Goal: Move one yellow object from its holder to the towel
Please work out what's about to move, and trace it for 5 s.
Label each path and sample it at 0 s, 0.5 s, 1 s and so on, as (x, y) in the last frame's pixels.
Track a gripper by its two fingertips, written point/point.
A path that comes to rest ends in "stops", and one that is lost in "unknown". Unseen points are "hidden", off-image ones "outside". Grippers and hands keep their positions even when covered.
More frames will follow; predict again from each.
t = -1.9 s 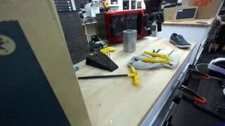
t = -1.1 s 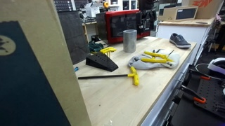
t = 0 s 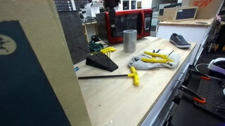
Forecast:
yellow T-handle hex key: (107, 51) (107, 51) (107, 51) (107, 51) (107, 51) (106, 51) (105, 50) (103, 46) (109, 41) (119, 36) (129, 32)
gripper: (114, 28)/(114, 32) (104, 36)/(109, 39) (105, 41)/(112, 43) (105, 44)/(112, 46) (105, 46)/(111, 48) (106, 48)/(108, 49) (106, 48)/(106, 48) (104, 44)/(105, 44) (101, 32)/(102, 32) (114, 25)/(115, 25) (127, 25)/(128, 26)

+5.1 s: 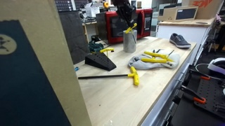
yellow T-handle hex key: (132, 30) (147, 39) (159, 41) (165, 40) (169, 39) (165, 49) (159, 53) stops
gripper: (130, 27)/(132, 27) (145, 36)/(147, 35) (157, 39)/(159, 39) (164, 37)/(166, 36) (166, 36)/(169, 35) (164, 39)/(169, 37) (158, 42)/(174, 38) (151, 38)/(167, 36) (143, 38)/(152, 40) (141, 32)/(143, 37) (137, 31)/(132, 36)

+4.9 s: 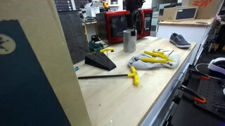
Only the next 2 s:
gripper: (138, 31)/(134, 36) (131, 30)/(121, 34) (126, 26)/(114, 28) stops

